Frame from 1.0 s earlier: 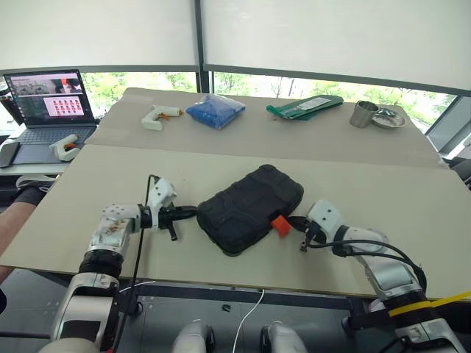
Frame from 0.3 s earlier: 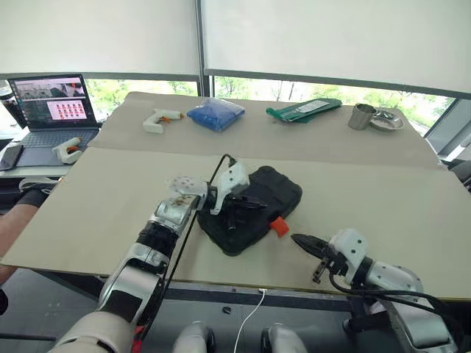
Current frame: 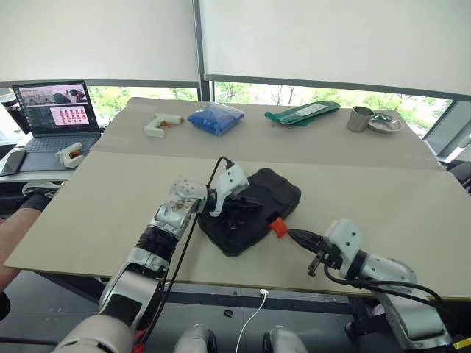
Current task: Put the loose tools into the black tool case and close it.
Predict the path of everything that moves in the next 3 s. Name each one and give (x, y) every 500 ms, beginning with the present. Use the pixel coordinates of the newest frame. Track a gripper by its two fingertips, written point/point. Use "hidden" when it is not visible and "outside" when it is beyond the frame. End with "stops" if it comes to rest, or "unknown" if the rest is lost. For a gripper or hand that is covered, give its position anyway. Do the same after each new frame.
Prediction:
black tool case with orange latch: (248, 212) (247, 212) (246, 212) (242, 210) (240, 210) stops
left gripper: (263, 203)/(264, 206) (261, 202)/(261, 205) (259, 201)/(259, 204) (255, 199)/(255, 202) (254, 202)/(254, 204) stops
right gripper: (287, 232)/(288, 229) (275, 232)/(277, 230) (268, 235)/(269, 232) (267, 230)/(269, 227) (266, 223)/(267, 220) stops

